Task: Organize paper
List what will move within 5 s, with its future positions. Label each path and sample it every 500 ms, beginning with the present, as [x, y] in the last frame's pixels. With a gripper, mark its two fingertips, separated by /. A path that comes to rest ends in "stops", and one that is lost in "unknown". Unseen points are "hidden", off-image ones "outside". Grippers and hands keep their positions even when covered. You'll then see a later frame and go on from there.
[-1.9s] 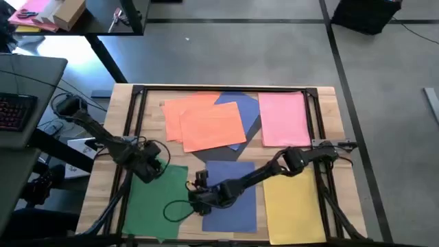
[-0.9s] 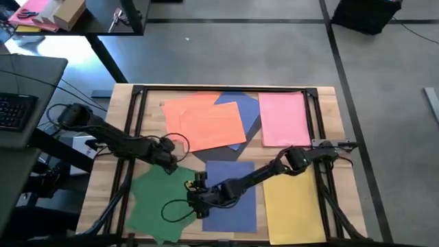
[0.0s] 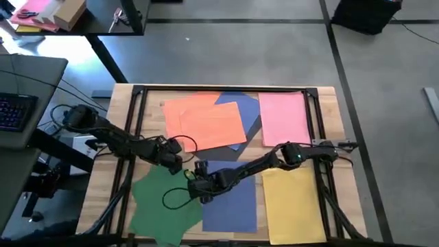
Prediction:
green paper sheet: [160, 203] [160, 202] [160, 200] [159, 198] [158, 197] [158, 197] [159, 195] [161, 192] stops
green paper sheet: [167, 202] [167, 202] [168, 200] [168, 198] [168, 197] [168, 197] [166, 196] [163, 193] stops
left gripper: [176, 172]/[178, 168] [168, 171]/[171, 167] [168, 172]/[171, 168] [169, 173]/[172, 169] [162, 184]/[166, 180] [160, 199]/[164, 196] [157, 207]/[161, 204] [154, 206]/[158, 203] [154, 207]/[158, 204] [156, 205]/[160, 202] [157, 204]/[161, 201]
right gripper: [189, 189]/[188, 179] [188, 187]/[187, 178] [187, 186]/[186, 177] [185, 183]/[185, 173] [188, 185]/[189, 176] [187, 192]/[187, 182] [187, 197]/[187, 187] [188, 201]/[187, 191] [187, 206]/[186, 197] [188, 210]/[188, 201] [190, 215]/[189, 205]

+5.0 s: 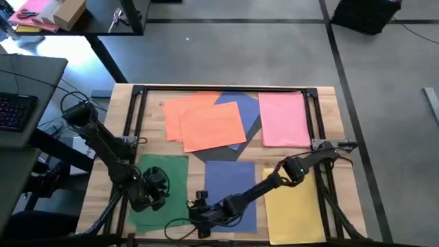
orange paper sheets: [204, 122] [204, 122] [204, 122] [204, 122] [204, 122] [204, 122] [201, 122] [193, 122] [185, 123] [182, 121] [181, 120]
left gripper: [157, 204]/[161, 201] [160, 201]/[164, 196] [170, 189]/[176, 179] [180, 172]/[185, 159] [188, 155]/[190, 143] [188, 148]/[189, 141] [187, 141]/[189, 138] [185, 135]/[188, 131] [182, 130]/[185, 123] [179, 124]/[183, 117] [178, 122]/[182, 114]
right gripper: [190, 215]/[189, 205] [188, 212]/[188, 203] [196, 192]/[196, 181] [216, 165]/[218, 153] [246, 156]/[249, 145] [245, 155]/[250, 143] [237, 149]/[242, 137] [231, 141]/[237, 129] [223, 136]/[228, 124] [221, 142]/[225, 131] [219, 141]/[222, 135]

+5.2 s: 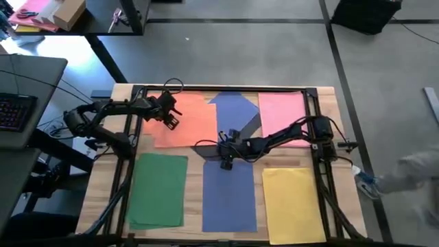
blue paper sheet: [228, 119] [228, 134] [227, 150] [230, 169] [230, 175] [231, 188] stops
left gripper: [178, 122]/[182, 115] [178, 122]/[182, 115] [178, 122]/[182, 115] [178, 122]/[182, 115] [179, 122]/[183, 115] [179, 122]/[183, 115] [179, 123]/[182, 115] [177, 122]/[181, 116] [184, 138]/[188, 130] [194, 159]/[198, 149] [202, 176]/[207, 164]
right gripper: [219, 139]/[222, 135] [222, 153]/[224, 148] [225, 166]/[226, 162] [230, 186]/[233, 182] [229, 210]/[231, 207] [230, 220]/[232, 216] [229, 195]/[232, 189] [232, 166]/[236, 158] [231, 162]/[235, 153] [226, 168]/[231, 158] [222, 173]/[227, 162]

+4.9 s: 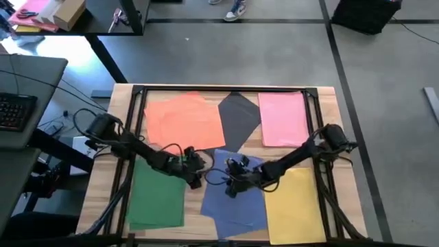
blue paper sheet: [233, 186] [227, 192] [226, 195] [230, 194] [232, 194] [234, 193] [232, 193] [227, 196] stops
blue paper sheet: [237, 198] [228, 201] [224, 201] [228, 199] [231, 197] [235, 196] [233, 196] [227, 198] stops
left gripper: [202, 176]/[206, 163] [203, 175]/[207, 164] [202, 173]/[206, 163] [202, 173]/[207, 163] [203, 173]/[207, 164] [203, 174]/[207, 165] [203, 174]/[207, 165] [202, 175]/[207, 165] [201, 173]/[205, 162] [197, 173]/[200, 163] [199, 160]/[200, 149]
right gripper: [223, 173]/[228, 162] [217, 179]/[220, 171] [218, 180]/[221, 171] [219, 174]/[222, 165] [217, 169]/[220, 160] [215, 163]/[218, 155] [217, 163]/[220, 155] [215, 165]/[218, 157] [218, 161]/[222, 152] [224, 141]/[228, 131] [231, 126]/[234, 116]

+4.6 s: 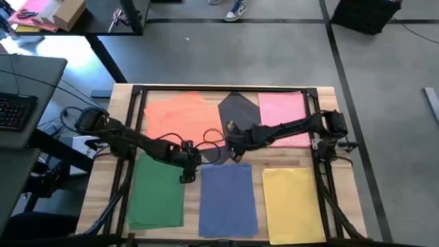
black paper sheet: [230, 128] [230, 128] [230, 128] [229, 128] [227, 132] [226, 135] stops
left gripper: [195, 173]/[199, 163] [200, 156]/[200, 145] [204, 149]/[202, 137] [207, 147]/[204, 135] [210, 137]/[207, 126] [211, 123]/[211, 113] [212, 109]/[215, 99] [213, 104]/[218, 96] [214, 106]/[219, 97] [216, 108]/[221, 101] [217, 108]/[222, 102]
right gripper: [225, 137]/[229, 126] [232, 123]/[236, 114] [236, 114]/[239, 106] [235, 112]/[238, 104] [232, 115]/[235, 106] [229, 119]/[232, 109] [225, 124]/[228, 113] [224, 125]/[227, 114] [224, 125]/[227, 113] [224, 123]/[227, 112] [224, 113]/[228, 104]

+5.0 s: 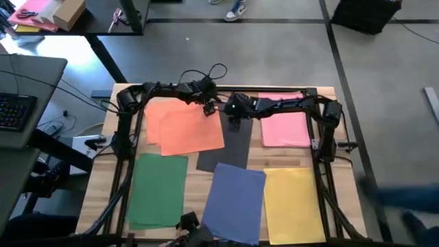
right gripper: [224, 113]/[228, 104] [228, 117]/[230, 109] [231, 121]/[233, 114] [229, 120]/[231, 113] [239, 106]/[241, 100] [239, 105]/[241, 99] [237, 119]/[239, 111] [235, 135]/[237, 125] [235, 156]/[237, 147] [233, 152]/[235, 143] [231, 153]/[233, 143]

